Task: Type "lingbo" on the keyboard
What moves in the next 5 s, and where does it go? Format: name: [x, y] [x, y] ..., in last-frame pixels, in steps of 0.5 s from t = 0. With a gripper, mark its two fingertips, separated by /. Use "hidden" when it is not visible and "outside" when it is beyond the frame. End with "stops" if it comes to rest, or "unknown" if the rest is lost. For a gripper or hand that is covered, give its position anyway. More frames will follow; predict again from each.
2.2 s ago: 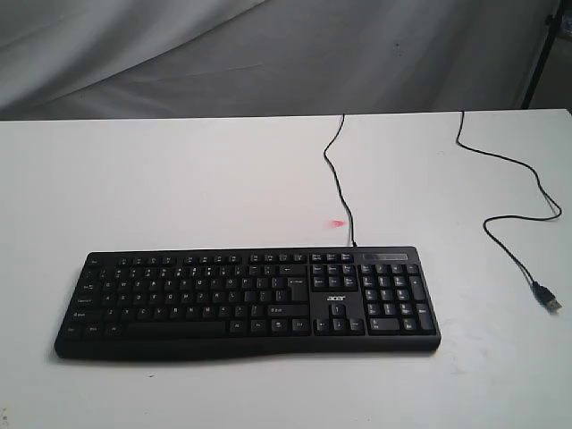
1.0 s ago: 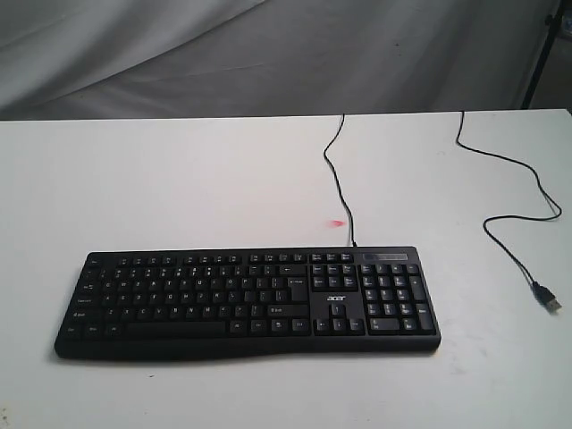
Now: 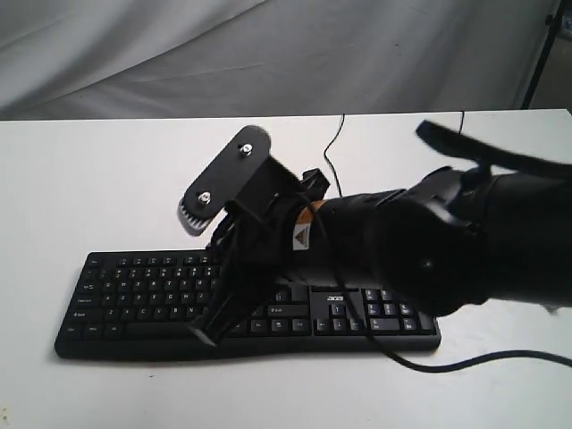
robot's right gripper: [215, 250]/[215, 250] [211, 284]/[211, 284] [214, 262]/[214, 262] [224, 292]/[224, 292] [226, 290]/[226, 290] [228, 294]/[228, 294] [223, 281]/[223, 281] [204, 269]/[204, 269] [206, 274]/[206, 274] [208, 278]/[208, 278] [209, 281]/[209, 281]

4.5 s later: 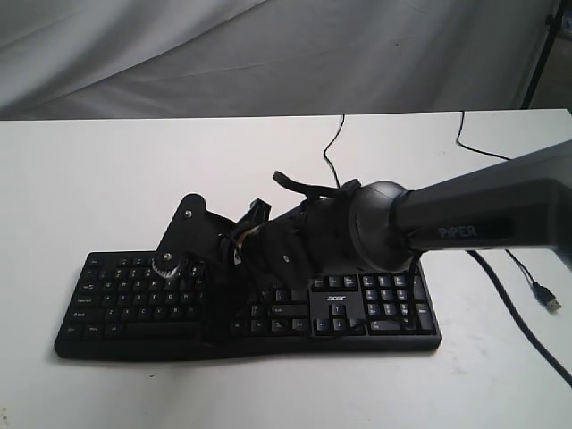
robot's right gripper: [208, 278]/[208, 278] [209, 281]/[209, 281] [196, 278]/[196, 278] [181, 301]/[181, 301] [181, 302]/[181, 302] [181, 302]/[181, 302] [184, 309]/[184, 309] [168, 287]/[168, 287] [157, 287]/[157, 287] [162, 293]/[162, 293] [163, 296]/[163, 296]

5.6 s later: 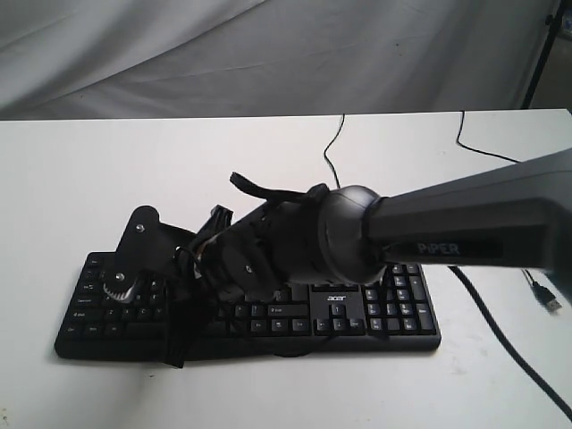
robot's right gripper: [171, 295]/[171, 295] [161, 296]/[161, 296] [164, 302]/[164, 302] [168, 309]/[168, 309] [169, 310]/[169, 310] [188, 277]/[188, 277] [223, 263]/[223, 263] [228, 272]/[228, 272] [227, 273]/[227, 273] [227, 277]/[227, 277] [228, 278]/[228, 278]

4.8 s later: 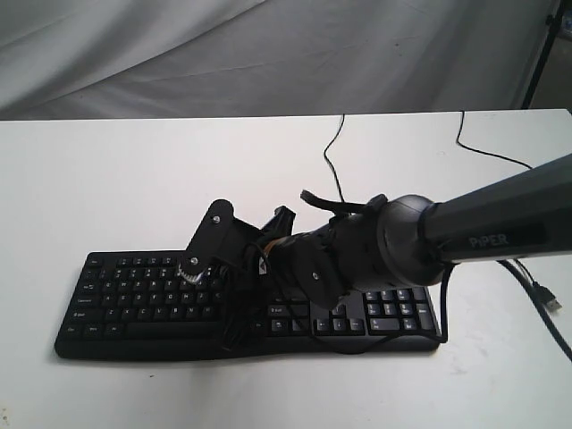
robot's right gripper: [228, 280]/[228, 280] [227, 261]/[227, 261] [269, 233]/[269, 233] [385, 233]/[385, 233] [404, 235]/[404, 235] outside outside outside outside outside unknown

